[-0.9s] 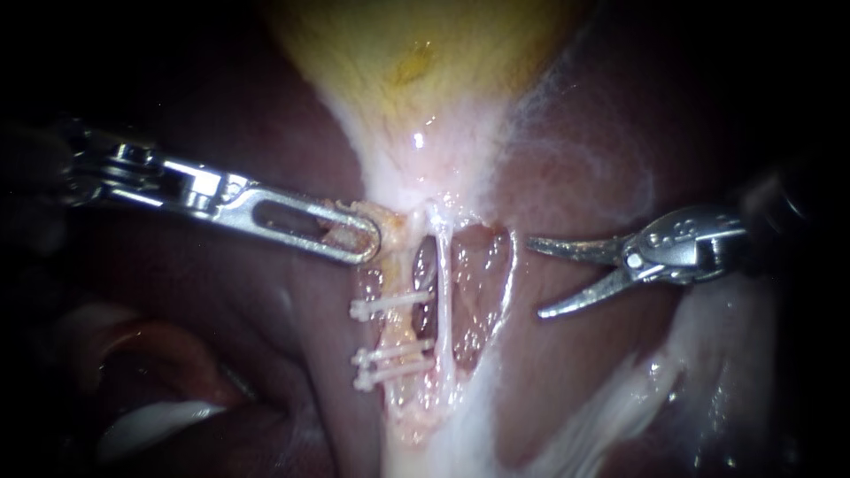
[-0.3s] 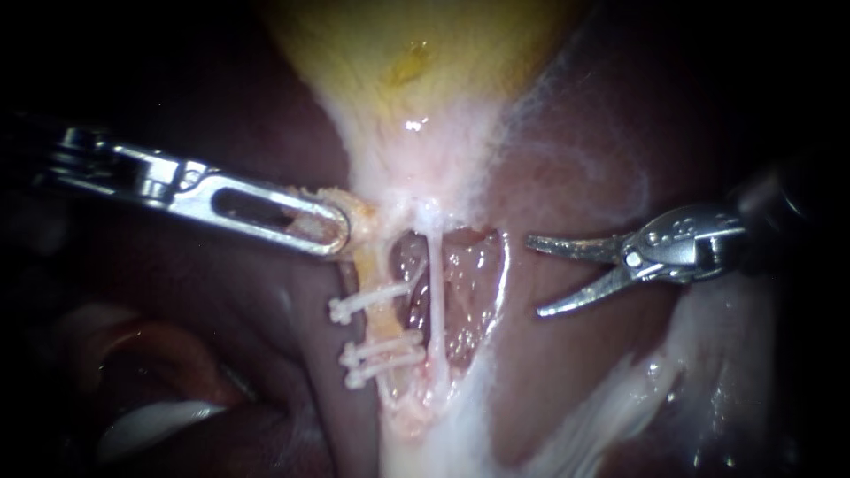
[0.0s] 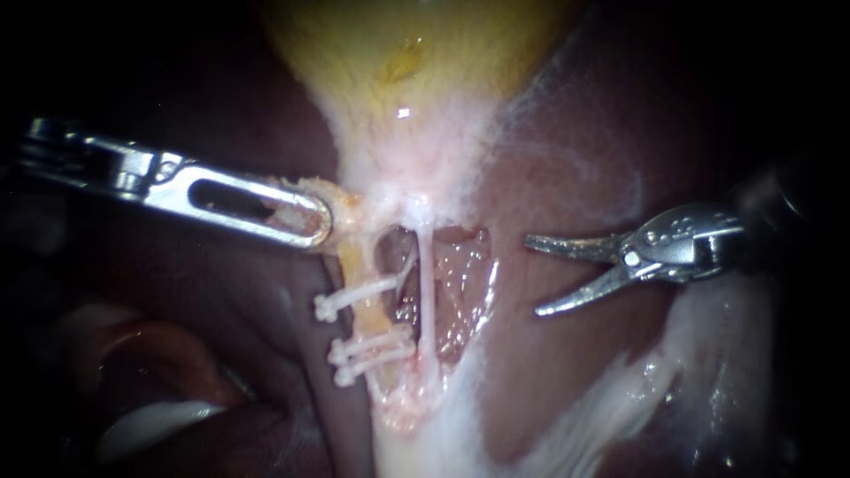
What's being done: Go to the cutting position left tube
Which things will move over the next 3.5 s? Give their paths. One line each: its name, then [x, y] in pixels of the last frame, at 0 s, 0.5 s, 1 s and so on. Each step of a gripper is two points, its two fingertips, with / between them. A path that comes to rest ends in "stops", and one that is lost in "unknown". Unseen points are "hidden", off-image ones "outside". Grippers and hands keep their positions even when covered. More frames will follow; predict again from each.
right gripper (scissors): [526, 240]/[535, 312] [494, 246]/[505, 320] [442, 260]/[445, 333] [404, 285]/[403, 353] [386, 298]/[371, 357] [362, 299]/[339, 356] [329, 295]/[311, 352] [294, 286]/[287, 347]

